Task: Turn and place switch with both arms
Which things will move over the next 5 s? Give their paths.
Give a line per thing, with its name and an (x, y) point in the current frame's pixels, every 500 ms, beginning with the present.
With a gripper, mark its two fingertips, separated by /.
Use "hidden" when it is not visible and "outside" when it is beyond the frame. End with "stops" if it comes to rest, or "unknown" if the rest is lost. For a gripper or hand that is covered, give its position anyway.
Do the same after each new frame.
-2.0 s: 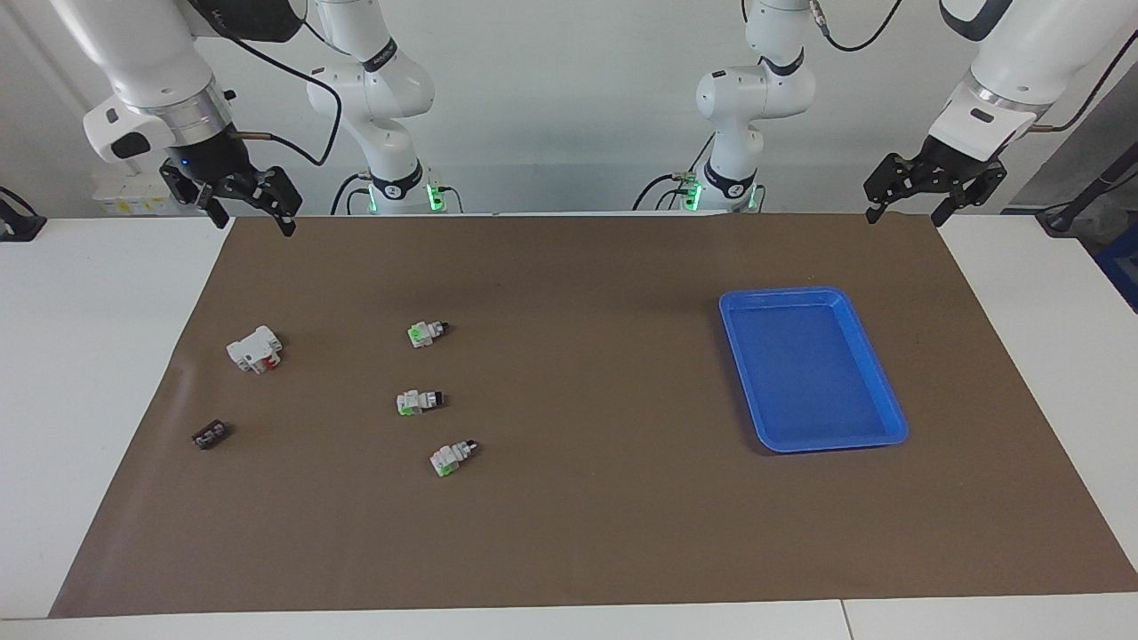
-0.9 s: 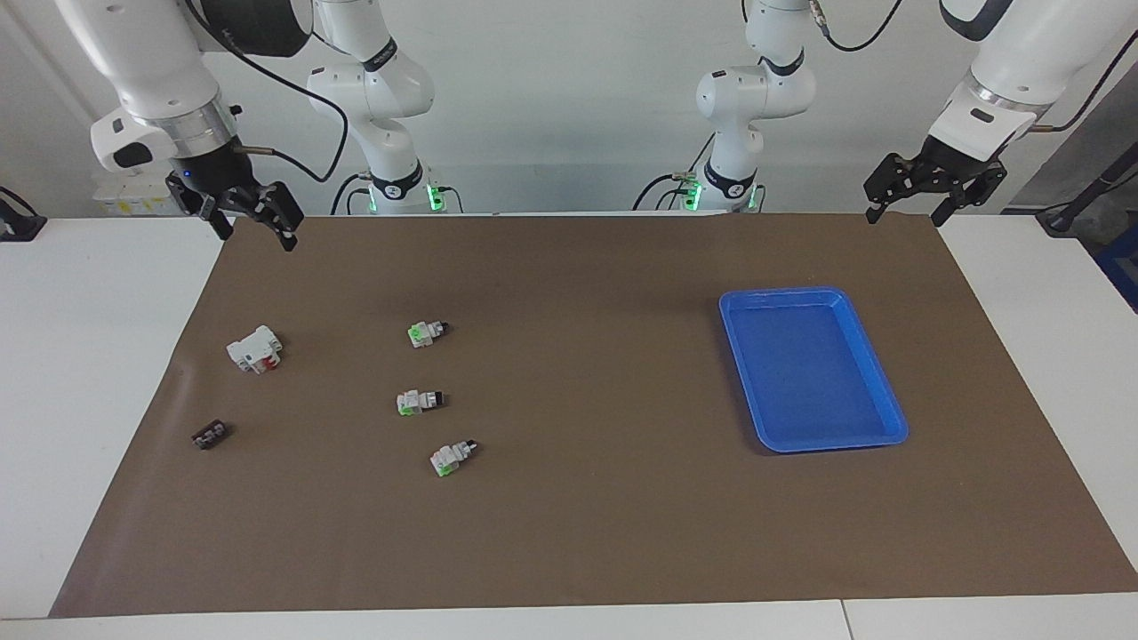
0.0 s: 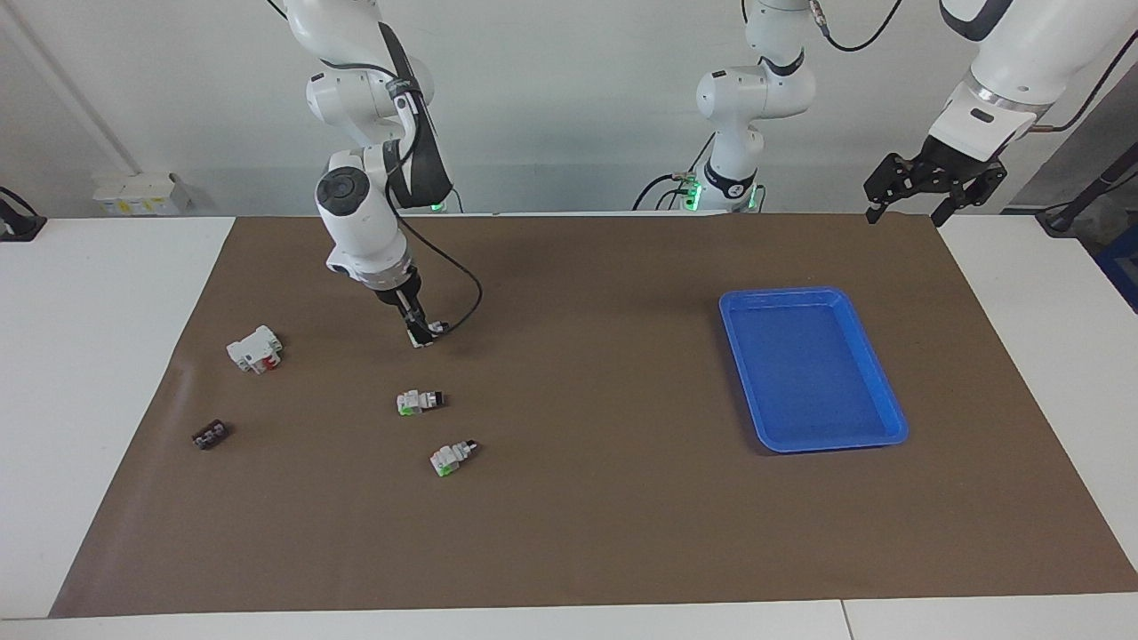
white and green switch with black knob: (427, 332) (427, 332) (427, 331) (460, 318) (567, 278) (647, 243) (684, 231) stops
robot's left gripper: (874, 228)/(935, 231) (874, 228)/(935, 231) (874, 228)/(935, 231) (874, 228)/(935, 231) (874, 228)/(935, 231) (874, 228)/(935, 231) (842, 226)/(904, 232) (792, 217)/(853, 230) (749, 213)/(801, 246) (720, 208)/(753, 240) (705, 212)/(727, 238)
robot's right gripper: (413, 307)/(428, 342) (419, 312)/(431, 346) (422, 325)/(429, 345) (473, 314)/(477, 330) (568, 281)/(568, 302) (659, 238)/(661, 256) (685, 236)/(691, 250) stops

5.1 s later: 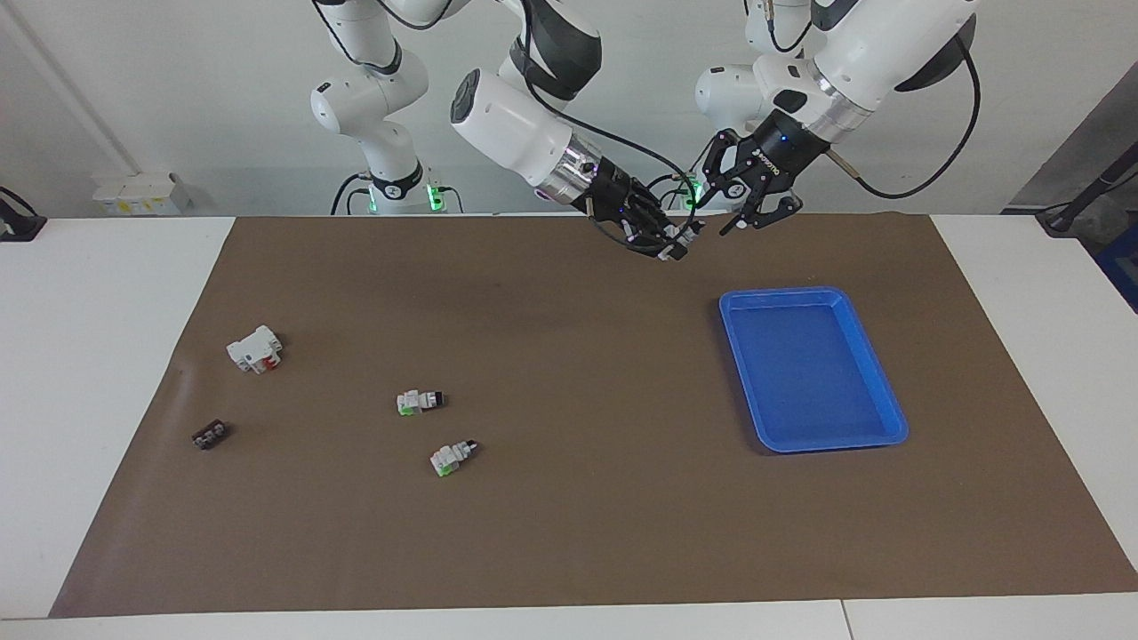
robot's left gripper: (703, 213)/(724, 238) (701, 217)/(723, 241) (702, 218)/(726, 245) (697, 219)/(720, 249) (689, 211)/(710, 244) (691, 218)/(703, 239) (696, 228)/(700, 233) stops

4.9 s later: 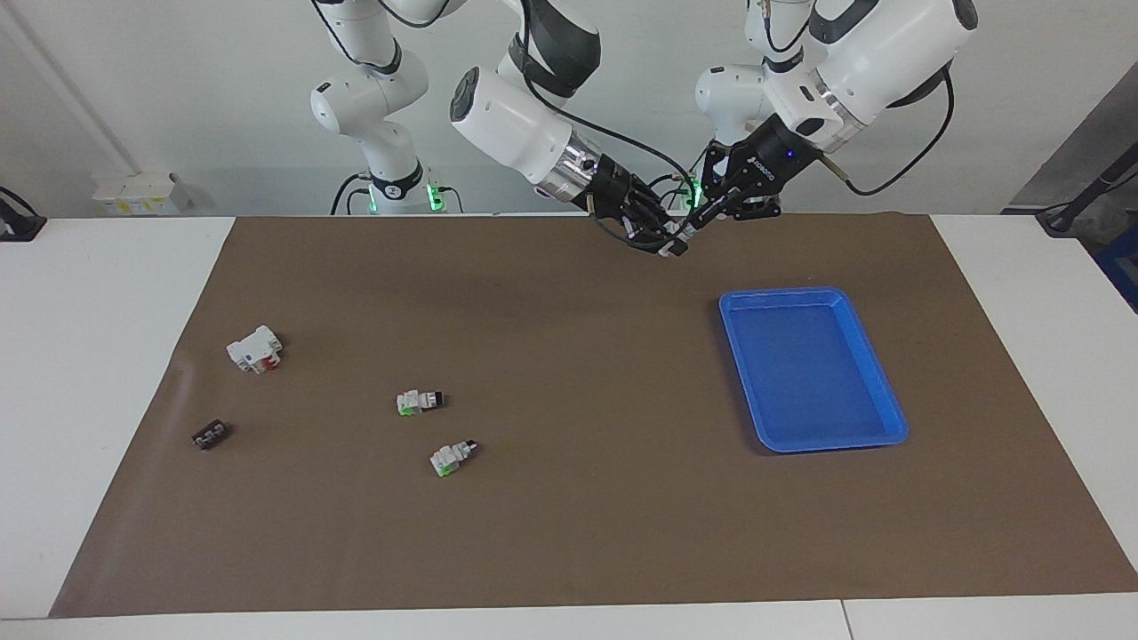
white and green switch with black knob: (679, 235) (681, 233) (681, 233) (681, 233) (681, 233) (681, 231) (699, 242) (736, 254) (774, 281) (772, 320) (768, 330)
robot's left gripper: (696, 224)/(700, 227) (696, 222)/(700, 226) (694, 222)/(699, 224) (694, 221)/(698, 223) (694, 220)/(698, 223) (693, 219)/(698, 221) (708, 226)/(712, 228) (752, 244)/(757, 244) (791, 275)/(796, 275) (779, 310)/(784, 310) (775, 321)/(781, 322)
robot's right gripper: (682, 234)/(685, 250) (682, 233)/(686, 250) (681, 233)/(685, 249) (682, 231)/(685, 248) (682, 231)/(685, 248) (674, 220)/(681, 254) (635, 216)/(651, 247) (520, 252)/(558, 267) (361, 254)/(411, 265) (229, 236)/(287, 246) (249, 238)/(306, 247)

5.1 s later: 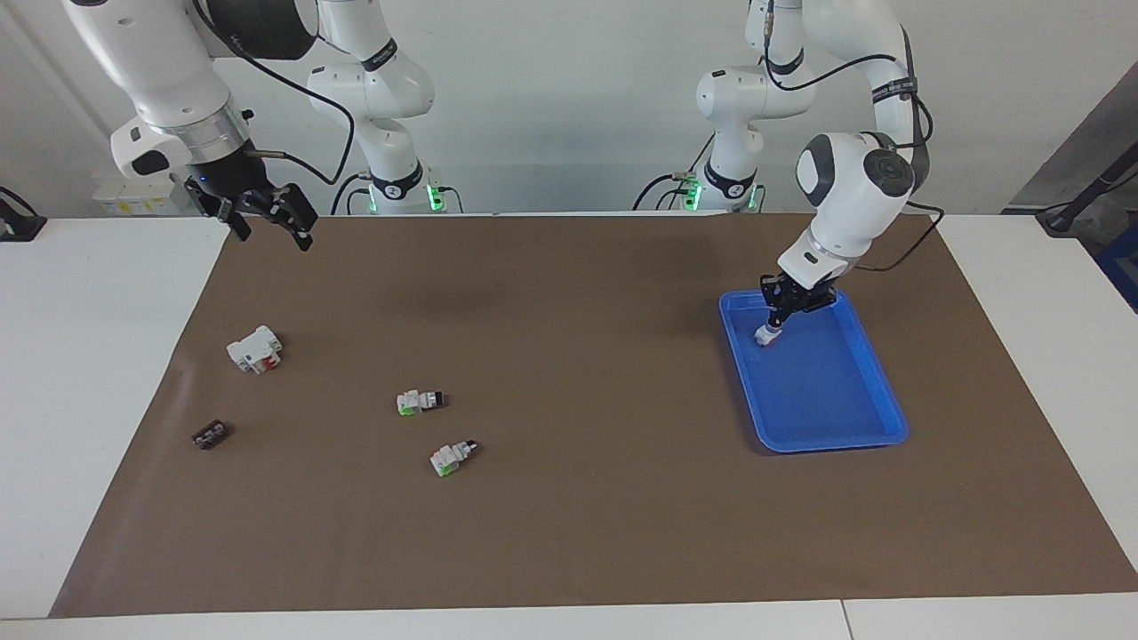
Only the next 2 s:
robot's left gripper: (774, 321)/(781, 322) (768, 308)/(813, 317) (829, 259)/(882, 265) (884, 239)/(942, 243) (878, 228)/(936, 230)
robot's right gripper: (248, 237)/(306, 246) (248, 212)/(308, 221) stops

